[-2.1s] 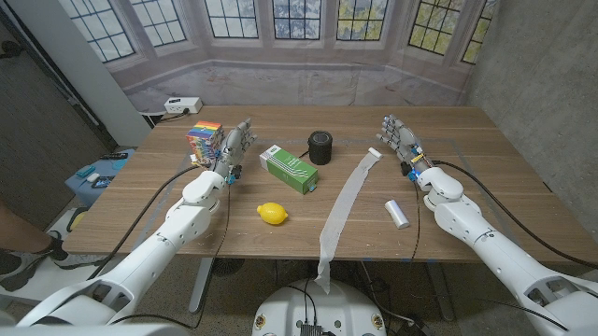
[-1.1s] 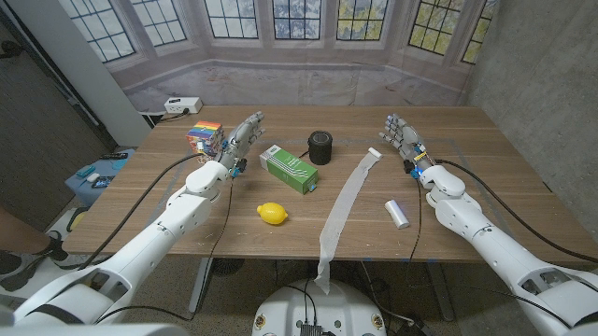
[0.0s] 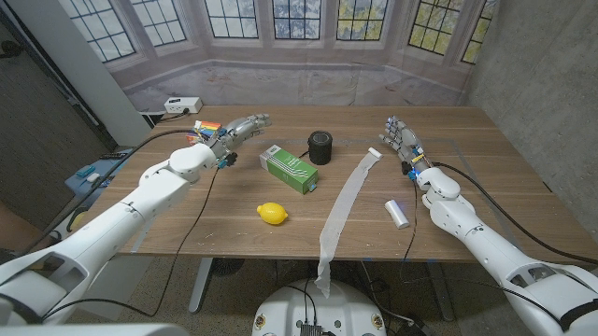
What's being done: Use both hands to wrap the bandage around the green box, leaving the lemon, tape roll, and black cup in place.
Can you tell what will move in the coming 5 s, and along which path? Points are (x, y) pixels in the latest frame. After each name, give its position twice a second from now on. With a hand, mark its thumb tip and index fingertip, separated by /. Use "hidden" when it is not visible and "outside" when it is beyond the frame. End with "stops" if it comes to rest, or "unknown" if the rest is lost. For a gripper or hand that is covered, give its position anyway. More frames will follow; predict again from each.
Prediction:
left robot hand: (262, 132)/(269, 117) (268, 134)/(272, 118) (273, 137)/(274, 120) (270, 140)/(273, 121) (267, 143)/(273, 123) (264, 145)/(273, 124) (261, 146)/(274, 125) (258, 148)/(274, 126) (256, 149)/(276, 129) (254, 150)/(277, 132) (257, 155)/(281, 135)
right robot hand: (379, 136)/(389, 119) (381, 137)/(391, 120) (382, 137)/(392, 120) (383, 138)/(393, 121) (384, 138)/(393, 121) (384, 138)/(394, 122) (385, 139)/(394, 122) (385, 140)/(395, 123) (386, 141)/(397, 124) stops

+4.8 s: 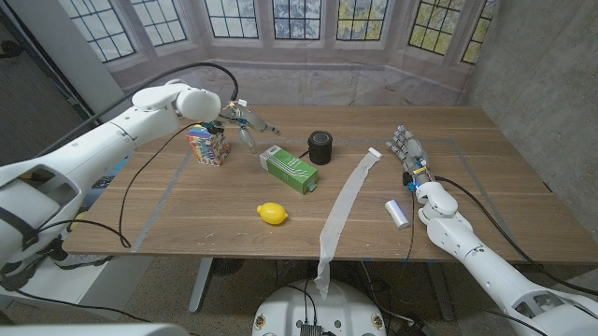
left robot hand: (255, 152)/(279, 133) (260, 159)/(282, 136) (265, 167)/(285, 141) (266, 169)/(285, 145) (266, 169)/(285, 147) (266, 170)/(285, 148) (266, 172)/(284, 149) (265, 170)/(284, 149) (266, 169)/(284, 147) stops

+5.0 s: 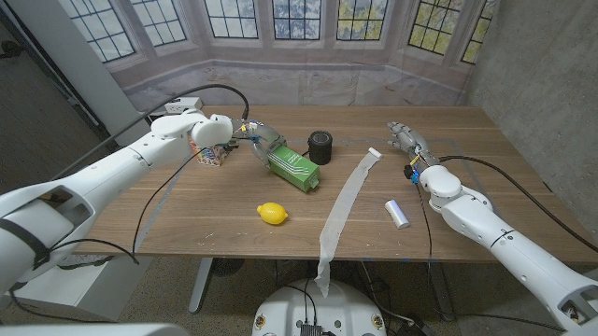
green box: (291, 166) (293, 164) (295, 162) (296, 161) (298, 161) (300, 161) (302, 162) (303, 163) stops
left robot hand: (268, 167)/(285, 144) (269, 165)/(286, 142) (270, 163)/(287, 141) (271, 163)/(288, 140) (274, 163)/(289, 139) (276, 162)/(291, 139) (278, 164)/(293, 141) (278, 166)/(293, 142) (279, 167)/(295, 143) stops
right robot hand: (389, 142)/(389, 124) (388, 141)/(382, 124) (385, 139)/(378, 126) (383, 139)/(377, 131) (382, 141)/(376, 134) (381, 143)/(375, 137) (379, 146)/(371, 139) (377, 148)/(369, 141) (376, 151)/(368, 144) (375, 154)/(368, 147) (374, 156)/(367, 149)

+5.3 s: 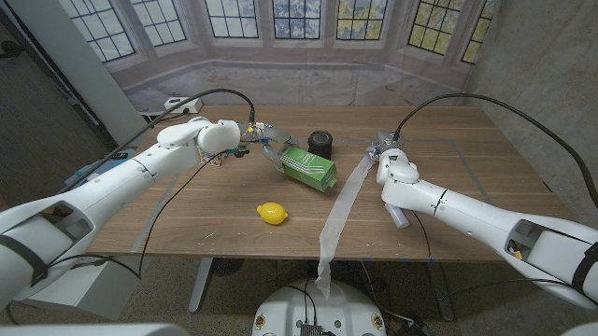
green box: (306, 167) (306, 168) (307, 170) (309, 171) (311, 172) (312, 173) (314, 172) (316, 171) (320, 170) (326, 169) (332, 168)
left robot hand: (282, 171)/(298, 146) (282, 172)/(298, 147) (283, 173)/(299, 148) (285, 174)/(300, 150) (286, 175)/(302, 150) (288, 175)/(304, 150) (290, 174)/(306, 149) (291, 173)/(307, 148) (294, 172)/(310, 147) (300, 172)/(315, 147) (305, 173)/(320, 147)
right robot hand: (373, 157)/(367, 150) (372, 158)/(368, 151) (371, 158)/(369, 152) (370, 158)/(369, 152) (370, 158)/(370, 152) (370, 156)/(371, 151) (368, 150)/(369, 145) (366, 144)/(367, 140) (363, 139)/(365, 134) (360, 135)/(362, 131) (358, 131)/(360, 127)

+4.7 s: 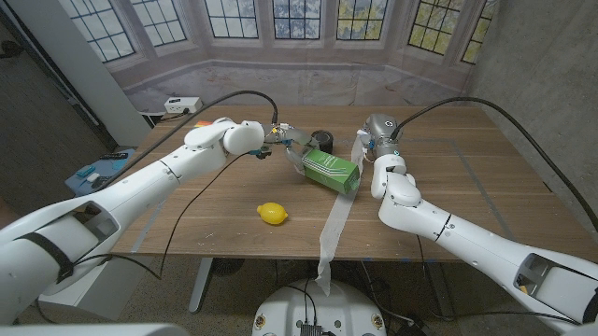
green box: (329, 169) (334, 168) (338, 168) (342, 169) (344, 171) (347, 174) (351, 175) (353, 176) stops
white bandage strip: (342, 205) (342, 203) (342, 203) (342, 202) (342, 200) (342, 198) (343, 196) stops
left robot hand: (303, 173)/(318, 147) (306, 174)/(321, 147) (310, 174)/(325, 147) (314, 174)/(328, 148) (316, 177)/(330, 150) (318, 180)/(331, 154) (321, 181)/(334, 155) (324, 182)/(336, 155) stops
right robot hand: (359, 133)/(362, 130) (357, 130)/(360, 126) (355, 127)/(358, 123) (354, 125)/(357, 121) (353, 123)/(356, 119) (350, 119)/(353, 115) (346, 114)/(350, 110) (343, 111)/(347, 106) (340, 107)/(344, 103) stops

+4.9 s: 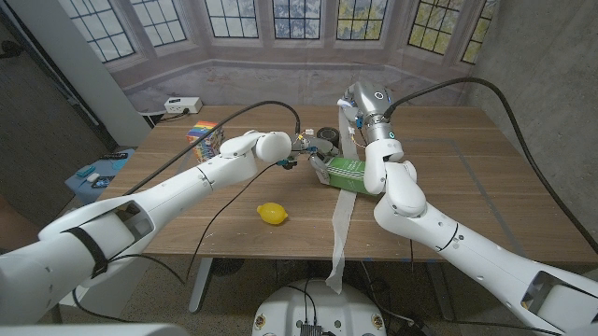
green box: (356, 175) (358, 173) (359, 170) (360, 169) (363, 167) (365, 166) (368, 164) (370, 161) (374, 157) (377, 154) (380, 152)
white bandage strip: (347, 194) (348, 195) (350, 195) (352, 195) (353, 197) (354, 199) (355, 201) (358, 202) (361, 201) (366, 200) (371, 201)
left robot hand: (327, 182)/(338, 154) (329, 180)/(339, 152) (330, 178)/(340, 150) (332, 176)/(341, 148) (334, 175)/(343, 146) (337, 173)/(346, 144) (339, 171)/(349, 142) (342, 169)/(352, 139) (345, 166)/(357, 136) (348, 163)/(361, 133) (351, 161)/(363, 131)
right robot hand: (339, 103)/(343, 99) (340, 104)/(343, 101) (340, 108)/(344, 104) (342, 114)/(346, 109) (343, 120)/(347, 116) (345, 128)/(349, 123) (346, 135)/(350, 130) (347, 143)/(352, 138) (348, 152)/(353, 146) (352, 159)/(358, 155) (357, 167)/(363, 163)

